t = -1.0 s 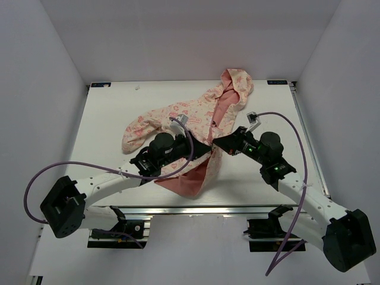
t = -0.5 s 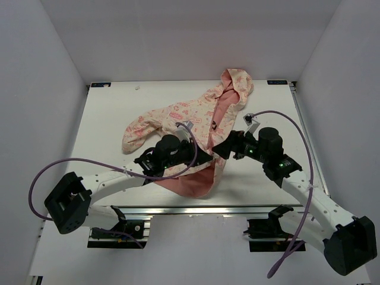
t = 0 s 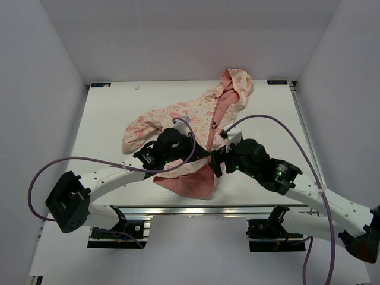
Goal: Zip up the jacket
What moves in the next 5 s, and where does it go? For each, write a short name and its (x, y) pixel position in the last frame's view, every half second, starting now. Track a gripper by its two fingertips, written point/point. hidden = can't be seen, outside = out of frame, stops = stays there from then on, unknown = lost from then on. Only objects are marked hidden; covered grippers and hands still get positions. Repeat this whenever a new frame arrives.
robot's left gripper: (209, 153)/(209, 153) (209, 155)/(209, 155) (210, 155)/(210, 155) (210, 155)/(210, 155) (210, 155)/(210, 155) (210, 155)/(210, 155) (209, 156)/(209, 156) (209, 156)/(209, 156) (209, 156)/(209, 156) (205, 161)/(205, 161) (206, 163)/(206, 163)
robot's right gripper: (209, 163)/(225, 152) (209, 166)/(225, 153) (206, 159)/(217, 150) (207, 161)/(219, 152) (210, 164)/(222, 155) (211, 158)/(214, 155) (213, 157)/(213, 157) (212, 156)/(212, 156) (214, 150)/(214, 150) (212, 156)/(212, 156) (213, 155)/(213, 155)

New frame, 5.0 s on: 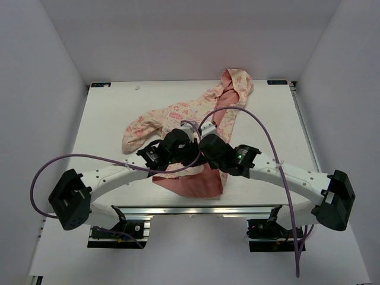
pink patterned hooded jacket: (193, 134) (194, 134) (194, 134) (194, 134) (194, 134) (194, 134) (194, 134) (194, 135) (194, 144) stops
robot's left gripper: (206, 163)/(206, 163) (187, 178)/(201, 181) (195, 175)/(209, 177) (205, 165)/(216, 165) (203, 154)/(210, 152) (208, 153)/(208, 153) (207, 154)/(207, 154) (196, 167)/(196, 167) (177, 196)/(177, 196) (177, 191)/(177, 191) (157, 168)/(176, 160)
robot's right gripper: (213, 155)/(213, 155) (216, 155)/(216, 155) (215, 156)/(215, 156) (212, 156)/(212, 156) (211, 156)/(211, 156) (212, 155)/(212, 155) (212, 151)/(212, 151) (215, 140)/(215, 140) (225, 108)/(225, 108) (232, 102)/(232, 102) (238, 84)/(255, 84)

